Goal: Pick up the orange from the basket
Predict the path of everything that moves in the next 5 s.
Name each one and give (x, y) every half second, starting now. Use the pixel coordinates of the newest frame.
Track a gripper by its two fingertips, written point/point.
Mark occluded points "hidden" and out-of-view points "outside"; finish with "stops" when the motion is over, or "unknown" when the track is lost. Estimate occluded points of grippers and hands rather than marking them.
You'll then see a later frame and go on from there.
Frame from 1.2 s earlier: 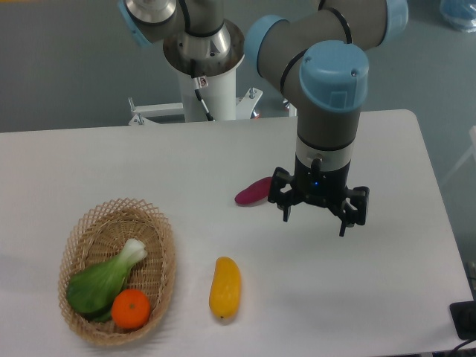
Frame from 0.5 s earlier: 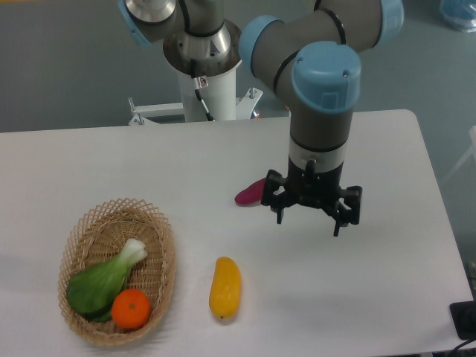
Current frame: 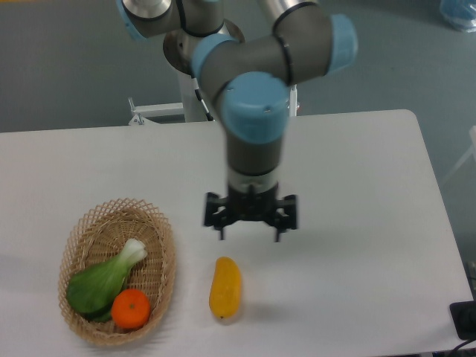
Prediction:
orange: (131, 309) (131, 309) (131, 309) (131, 309) (131, 309) (130, 309) (128, 312) (126, 309) (191, 282) (278, 250) (340, 224)
gripper: (282, 236)/(232, 233) (183, 248)/(133, 252) (149, 274)/(102, 284) (146, 293)/(100, 304) (147, 299)/(102, 310) (149, 304)/(104, 315) (145, 306)/(111, 314) (142, 305)/(110, 312) (155, 285)/(119, 287) (301, 252)/(264, 246) (367, 228)/(331, 217)

